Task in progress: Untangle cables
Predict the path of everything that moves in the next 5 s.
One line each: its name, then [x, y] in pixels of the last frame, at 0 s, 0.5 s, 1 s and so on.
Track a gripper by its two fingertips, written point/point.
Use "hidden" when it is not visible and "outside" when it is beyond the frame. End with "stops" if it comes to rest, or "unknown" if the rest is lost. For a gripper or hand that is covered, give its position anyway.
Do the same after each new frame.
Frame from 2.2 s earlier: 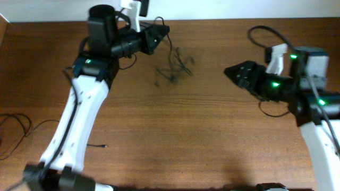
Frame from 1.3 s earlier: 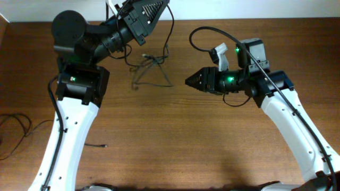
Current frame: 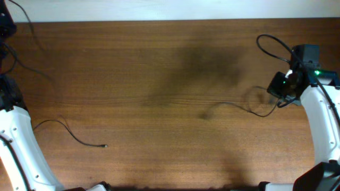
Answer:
thin black USB cable: [29, 45] [47, 36] [50, 62] [17, 39] [55, 62] stops
thicker black USB cable: [250, 105] [254, 108] [254, 108] [253, 108] [253, 108] [252, 108] [234, 102] [223, 95] stops
robot's left gripper: outside outside outside outside [34, 73]/[38, 65] [43, 64]/[50, 42] [30, 37]/[38, 12] [65, 40]/[75, 17] [101, 37]/[122, 22] [179, 47]/[199, 59] [215, 70]/[229, 86]
robot's right gripper: [278, 92]/[278, 92] [279, 93]/[279, 93] [275, 93]/[275, 93] [273, 93]/[273, 93] [273, 93]/[273, 93] [268, 92]/[268, 92] [206, 73]/[206, 73] [241, 78]/[243, 78] [228, 88]/[252, 91] [282, 97]/[309, 113] [284, 100]/[311, 117]

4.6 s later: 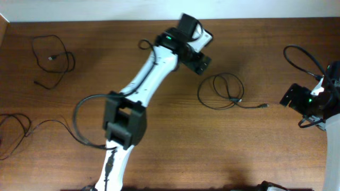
thicker black USB cable: [224, 93] [224, 93] [218, 85] [177, 85] [137, 85] [104, 85] stops
robot's left gripper: [189, 51]/[208, 65] [217, 73]/[229, 88] [201, 66]/[201, 66] [109, 67]/[109, 67] [89, 84]/[91, 83] [72, 72]/[95, 61] [17, 69]/[52, 44] [48, 130]/[77, 109] [50, 133]/[78, 113] stops
robot's right gripper: [284, 99]/[311, 116] [284, 100]/[311, 117] [284, 100]/[311, 117] [282, 99]/[308, 116] [277, 101]/[302, 117] [276, 100]/[301, 117] [265, 95]/[291, 108] [274, 101]/[303, 113] [277, 117]/[309, 128] [264, 105]/[297, 106] [253, 111]/[283, 109]

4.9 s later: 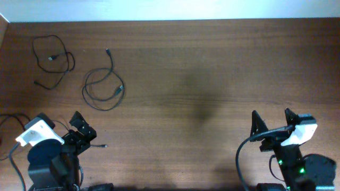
robot's left gripper: [50, 133]/[78, 113] [50, 133]/[78, 113] [50, 133]/[78, 113] [50, 133]/[78, 113] [50, 133]/[78, 113] [50, 133]/[78, 113] [62, 155]/[90, 141] [91, 116]/[119, 114] [96, 115]/[124, 117] stops
robot's right gripper: [254, 111]/[284, 109] [250, 112]/[278, 111] [250, 114]/[277, 115] [243, 116]/[270, 113] [246, 115]/[274, 114] stops

